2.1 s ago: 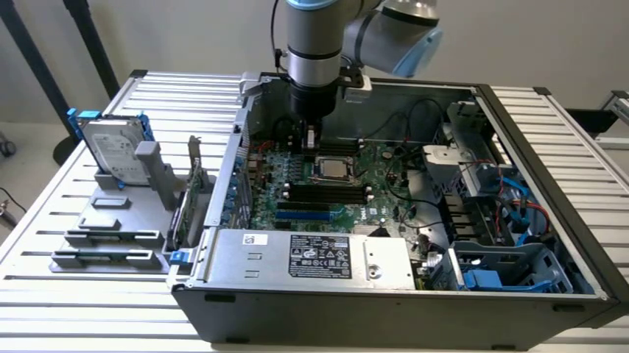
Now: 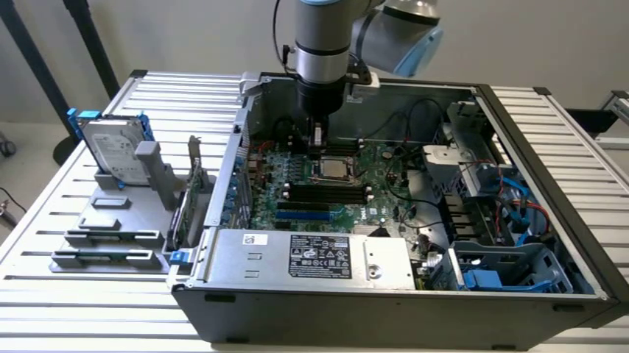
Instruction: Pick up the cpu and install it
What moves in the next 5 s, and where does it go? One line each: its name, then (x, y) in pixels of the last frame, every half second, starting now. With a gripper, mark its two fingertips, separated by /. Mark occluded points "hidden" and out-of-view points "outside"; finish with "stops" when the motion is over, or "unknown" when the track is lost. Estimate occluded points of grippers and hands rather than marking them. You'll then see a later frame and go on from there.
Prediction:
gripper: (316, 158)/(316, 158) (326, 156)/(326, 156) (336, 155)/(336, 155) (348, 154)/(348, 154) (361, 150)/(361, 150) (374, 147)/(374, 146) (387, 147)/(387, 146) (393, 149)/(393, 148) (392, 152)/(392, 152) stops

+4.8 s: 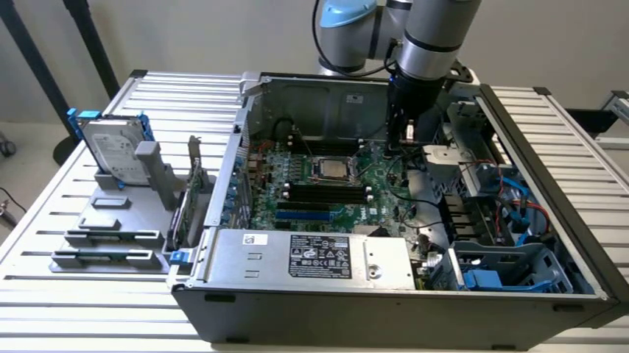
metal CPU socket locking lever: (368, 169) (368, 168) (366, 166) (365, 163) (360, 160) (356, 159) (351, 158) (346, 159) (341, 161) (338, 163) (336, 166)
gripper: (389, 154)/(389, 154) (386, 154)/(386, 154) (381, 154)/(381, 154) (374, 153)/(374, 153) (367, 153)/(367, 152) (359, 152)/(359, 151) (350, 151)/(350, 151) (338, 151)/(338, 151) (327, 152)/(327, 151) (320, 153)/(320, 153) (319, 157)/(319, 156)

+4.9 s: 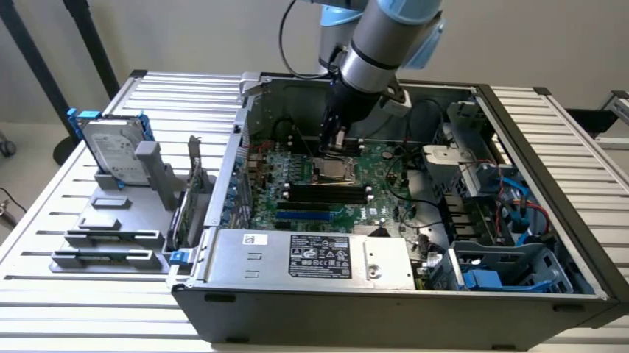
metal CPU socket locking lever: (336, 165) (334, 169) (333, 173) (332, 177) stops
gripper: (319, 156)/(319, 156) (315, 159)/(315, 159) (314, 163)/(314, 162) (314, 166)/(314, 165) (314, 167)/(314, 166) (313, 165)/(313, 164) (309, 163)/(309, 162) stops

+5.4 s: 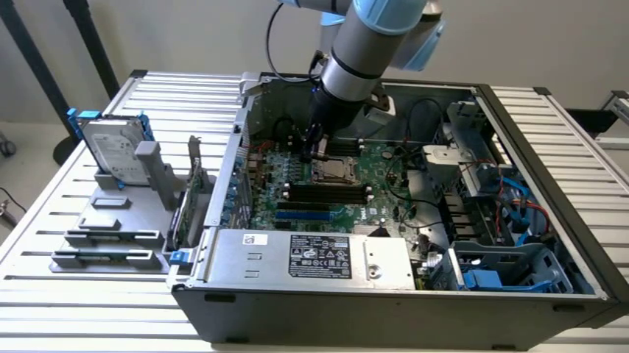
gripper: (304, 160)/(304, 160) (297, 160)/(297, 160) (294, 158)/(294, 158) (295, 156)/(295, 156) (295, 155)/(295, 154) (294, 151)/(294, 151) (294, 147)/(294, 147) (290, 146)/(290, 145) (287, 145)/(287, 145) stops

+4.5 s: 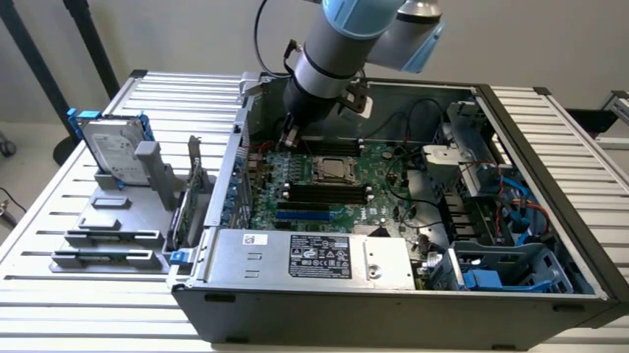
gripper: (285, 145)/(285, 145) (285, 143)/(286, 142) (287, 140)/(287, 140) (290, 138)/(290, 138) (292, 137)/(292, 137) (291, 136)/(291, 135) (290, 135)/(290, 135) (288, 136)/(288, 136) (290, 135)/(290, 135) stops

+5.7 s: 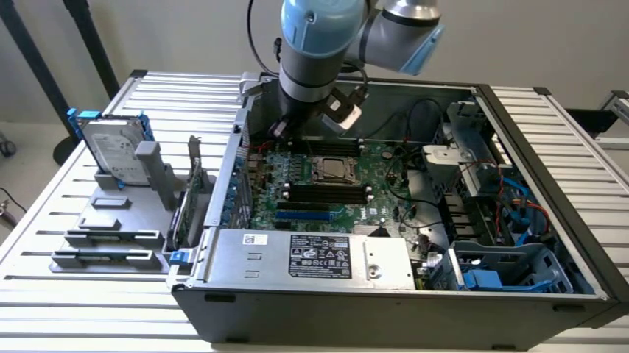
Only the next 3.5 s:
metal CPU socket hooked lever: (308, 140) (310, 140) (313, 139) (316, 139) (319, 140) (321, 142) (324, 143) (326, 144)
gripper: (295, 131)/(296, 131) (299, 131)/(299, 131) (304, 132)/(304, 131) (310, 133)/(310, 132) (315, 134)/(316, 133) (318, 138)/(318, 138) (319, 142)/(319, 142) (319, 144)/(319, 144)

